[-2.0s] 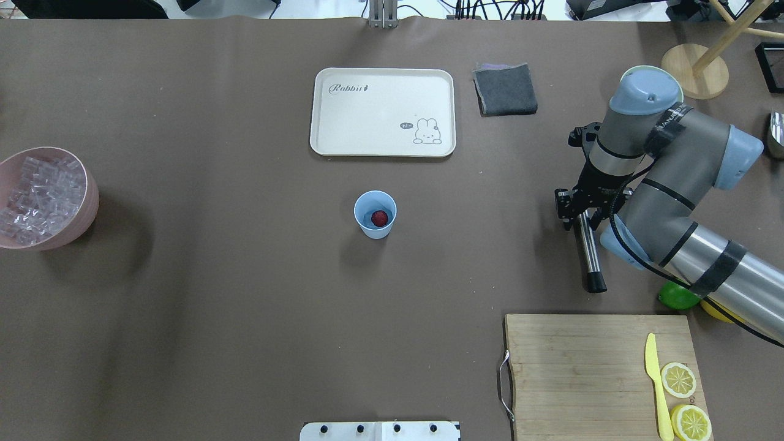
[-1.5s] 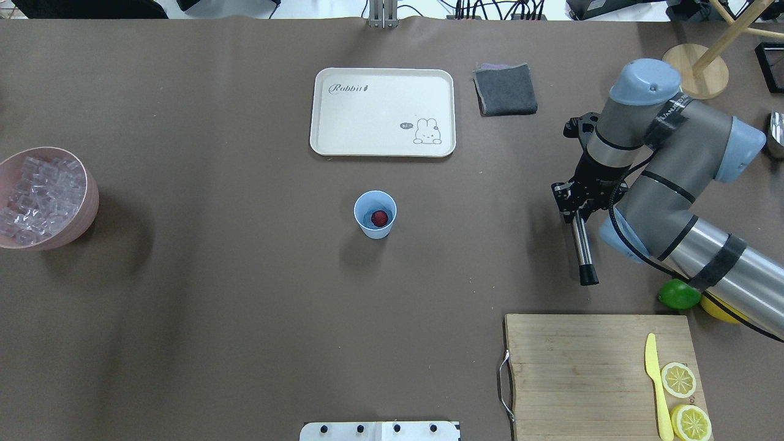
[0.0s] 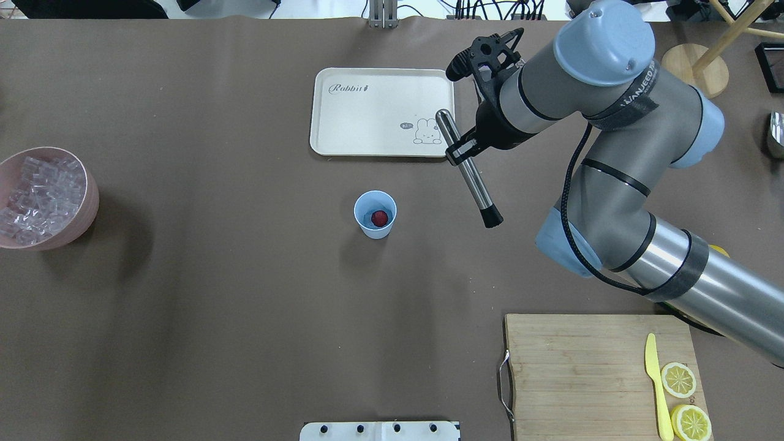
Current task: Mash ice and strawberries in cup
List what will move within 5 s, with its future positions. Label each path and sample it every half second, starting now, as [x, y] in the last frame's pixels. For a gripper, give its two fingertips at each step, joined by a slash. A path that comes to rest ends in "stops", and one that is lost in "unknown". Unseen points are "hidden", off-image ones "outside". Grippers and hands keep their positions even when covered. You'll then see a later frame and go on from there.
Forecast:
steel muddler with black tip: [469, 169] [405, 154] [376, 152] [359, 154] [366, 166] [372, 177] stops
robot's right gripper: [447, 160]/[459, 153] [386, 149]/[396, 138] [332, 135]/[343, 123] [349, 147]/[357, 135] [361, 170]/[370, 159] stops

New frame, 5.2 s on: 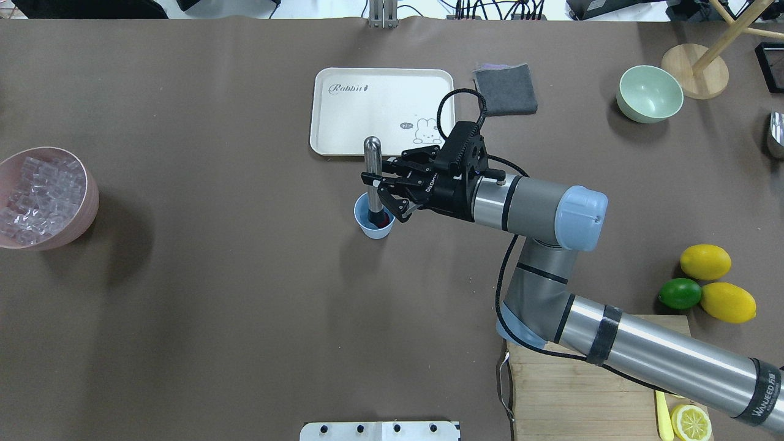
steel muddler with black tip: [375, 183] [375, 183] [375, 183] [375, 183] [368, 184] [335, 192] [302, 200] [276, 193] [259, 174] [251, 166] [248, 164]
robot's right gripper: [360, 176]/[368, 164] [360, 176]/[368, 164] [360, 176]/[368, 164] [360, 176]/[368, 164] [360, 176]/[368, 164] [357, 190]/[382, 153] stops

